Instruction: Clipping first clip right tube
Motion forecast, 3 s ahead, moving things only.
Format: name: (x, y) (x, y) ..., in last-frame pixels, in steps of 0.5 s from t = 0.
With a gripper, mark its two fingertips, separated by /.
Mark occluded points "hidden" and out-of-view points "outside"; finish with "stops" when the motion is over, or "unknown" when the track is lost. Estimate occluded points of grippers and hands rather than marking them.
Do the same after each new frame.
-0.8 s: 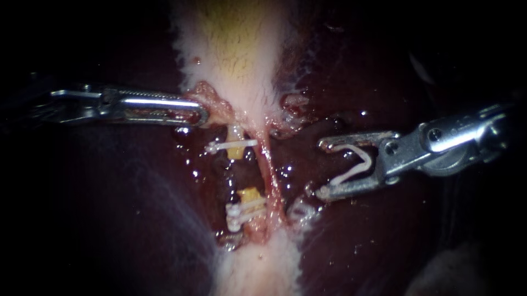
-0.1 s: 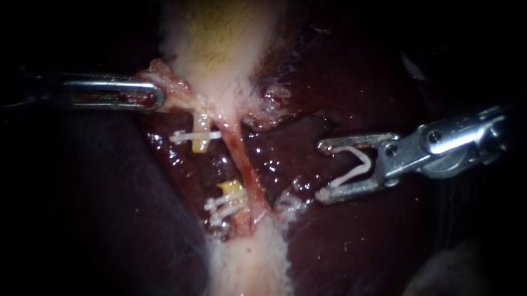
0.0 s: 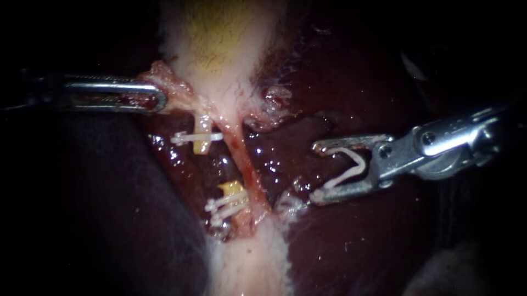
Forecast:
white surgical clip: (347, 169) (300, 182) (265, 197) (253, 219) (249, 234) (247, 231) (246, 222)
red artery tube: (245, 169) (245, 168) (245, 167) (242, 176) (237, 187) (237, 187) (239, 180)
right gripper: (313, 147)/(310, 198) (272, 163)/(268, 208) (242, 179)/(235, 221) (228, 201)/(220, 246) (224, 218)/(216, 267) (219, 221)/(213, 258) (215, 219)/(209, 234)

